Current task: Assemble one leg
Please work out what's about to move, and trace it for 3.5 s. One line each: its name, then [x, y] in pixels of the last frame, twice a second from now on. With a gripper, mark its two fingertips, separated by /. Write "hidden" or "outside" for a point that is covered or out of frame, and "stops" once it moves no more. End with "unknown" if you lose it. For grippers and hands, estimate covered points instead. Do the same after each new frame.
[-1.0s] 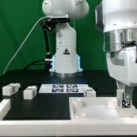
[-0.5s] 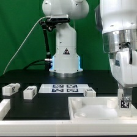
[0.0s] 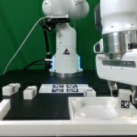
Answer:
gripper: [117, 97]/[133, 102] [115, 97]/outside [113, 99]/outside [120, 99]/[132, 100] [118, 98]/[128, 100] [120, 98]/[124, 100] [122, 97]/[120, 101] [121, 97]/[119, 102]

